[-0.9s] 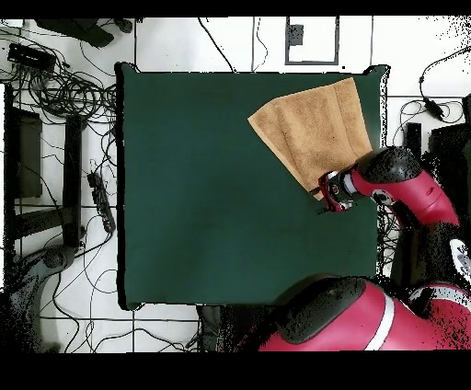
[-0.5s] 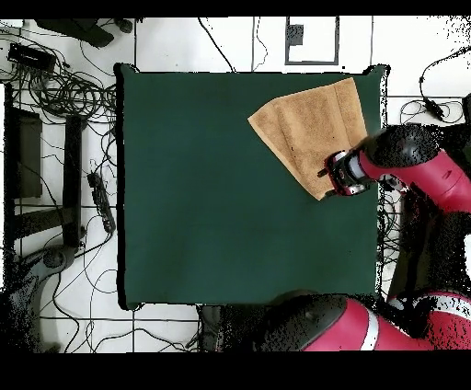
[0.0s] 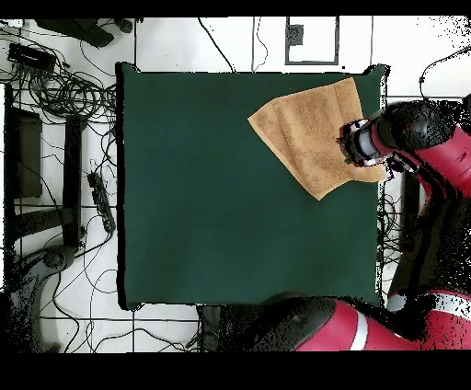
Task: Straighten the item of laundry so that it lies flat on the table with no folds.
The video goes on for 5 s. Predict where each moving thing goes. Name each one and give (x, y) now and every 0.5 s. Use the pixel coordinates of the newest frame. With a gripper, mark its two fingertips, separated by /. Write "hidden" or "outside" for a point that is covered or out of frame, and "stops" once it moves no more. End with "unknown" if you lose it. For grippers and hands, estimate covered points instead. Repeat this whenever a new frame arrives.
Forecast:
gripper: (342, 143)/(348, 158) (349, 114)/(355, 128) (319, 110)/(324, 125) (296, 135)/(300, 150) (308, 145)/(312, 158) (309, 147)/(313, 160) (301, 162)/(305, 175) (313, 179)/(318, 194) (366, 148)/(370, 163) (392, 116)/(397, 132) (381, 116)/(387, 130)

